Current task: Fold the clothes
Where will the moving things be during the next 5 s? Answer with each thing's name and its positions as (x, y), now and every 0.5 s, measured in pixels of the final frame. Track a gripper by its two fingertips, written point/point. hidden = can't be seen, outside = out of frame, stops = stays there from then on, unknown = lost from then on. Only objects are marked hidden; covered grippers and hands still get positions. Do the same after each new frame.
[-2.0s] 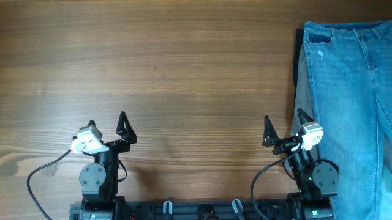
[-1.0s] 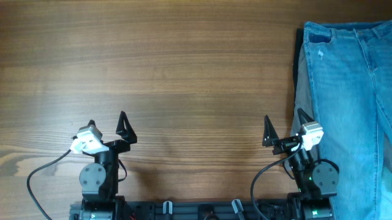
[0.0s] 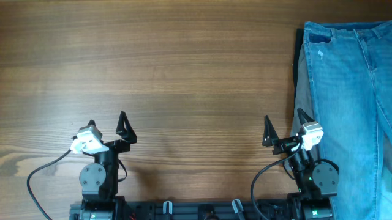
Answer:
robot's left gripper: (94, 121)/(123, 113) (94, 121)/(123, 113) (94, 121)/(123, 113) (94, 121)/(123, 113) (94, 121)/(122, 113) (110, 113)/(138, 114) (101, 96)/(133, 96) (107, 77)/(138, 67) (111, 79)/(141, 70) (111, 80)/(141, 71) (112, 82)/(142, 73)
robot's right gripper: (266, 117)/(298, 110) (266, 117)/(298, 110) (266, 117)/(298, 110) (266, 117)/(298, 110) (266, 117)/(298, 110) (263, 118)/(291, 111) (263, 111)/(291, 105) (255, 65)/(283, 70) (305, 57)/(325, 68) (305, 74)/(318, 81) (319, 75)/(319, 75)

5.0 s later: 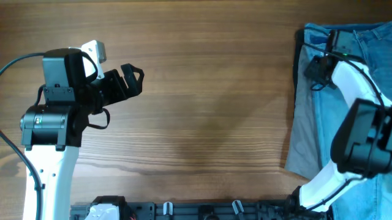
light blue jeans: (353, 115) (355, 115) (302, 141) (258, 144) (252, 144) (252, 144) (247, 143) (218, 134) (185, 126) (181, 125) (180, 125)
robot's left gripper: (112, 82)/(142, 73) (112, 82)/(142, 73) (94, 76)/(127, 69) (84, 71)/(118, 62) (142, 51)/(169, 45) (176, 79)/(195, 82) (188, 81)/(188, 81) (153, 78)/(154, 78) (36, 84)/(47, 70) (129, 70)/(129, 70) (139, 95)/(139, 95)
robot's right gripper: (321, 74)/(321, 74) (321, 60)/(322, 60) (217, 70)/(219, 69) (210, 84)/(233, 77) (267, 60)/(291, 65) (266, 70)/(289, 76) (265, 71)/(288, 77) (265, 72)/(288, 78) stops

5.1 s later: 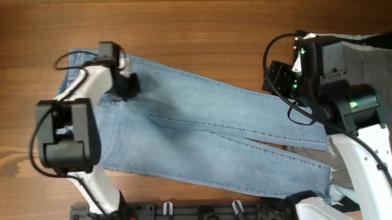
light blue jeans: (179, 125) (167, 127) (156, 129) (152, 129) (119, 107) (113, 107) (113, 107) (122, 103) (142, 94) stops
robot's left gripper: (131, 91)/(131, 91) (51, 103)/(51, 103) (106, 90)/(106, 90) (123, 115)/(123, 115) (76, 96)/(77, 94) (88, 81)/(100, 71) (97, 98)/(117, 88) (98, 110)/(120, 99) (94, 109)/(120, 96) (66, 116)/(95, 94) (33, 136)/(47, 108)
robot's right gripper: (265, 73)/(290, 79) (261, 76)/(285, 82) (261, 80)/(285, 87) (261, 81)/(285, 87) (260, 80)/(285, 86) (242, 71)/(261, 73) (228, 75)/(245, 76) (234, 67)/(235, 67) (275, 17)/(292, 22) (280, 35)/(301, 43) (281, 73)/(300, 79)

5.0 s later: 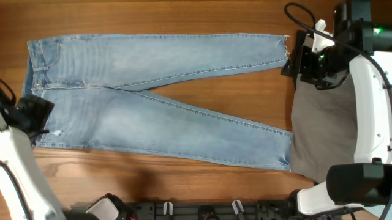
light blue jeans: (142, 95) (142, 94) (142, 93) (142, 91) (143, 91) (143, 91) (144, 90) (143, 87) (143, 87) (143, 87) (147, 88)
robot's left gripper: (33, 136)/(47, 108) (45, 144)/(59, 115) (44, 144)/(59, 115) (43, 143)/(57, 113) (32, 148)/(44, 117) (32, 148)/(44, 117) (32, 148)/(44, 117) (24, 146)/(34, 116) (40, 152)/(45, 135) (36, 147)/(39, 140) (42, 144)/(42, 144)
robot's right gripper: (281, 73)/(300, 79) (262, 125)/(281, 132) (267, 143)/(277, 149) (259, 107)/(259, 107) (268, 101)/(279, 109) (278, 133)/(290, 141) (282, 132)/(282, 132) (291, 109)/(291, 109) (293, 107)/(294, 107) (293, 107)/(294, 107) (297, 104)/(297, 105)

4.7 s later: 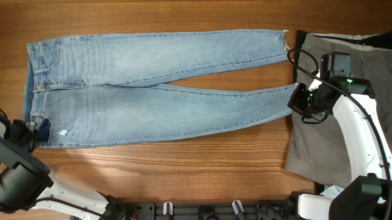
light blue jeans: (143, 87) (149, 88) (163, 103) (157, 105) (142, 97) (144, 94) (145, 91) (146, 89) (142, 89) (165, 84) (184, 80)
robot's left gripper: (37, 144)/(38, 141) (42, 144)/(42, 144) outside outside (11, 118)/(11, 118) (9, 98)/(9, 96) (25, 118)/(33, 94) (67, 100)/(72, 95) (90, 97)/(93, 94) (94, 103)/(94, 103) (75, 86)/(79, 84)
robot's right gripper: (293, 107)/(294, 107) (305, 97)/(306, 97) (324, 91)/(325, 91) (312, 64)/(312, 64) (279, 43)/(279, 43) (272, 25)/(274, 28) (269, 41)/(288, 55) (268, 46)/(288, 55) (256, 43)/(263, 45) (277, 36)/(277, 36) outside

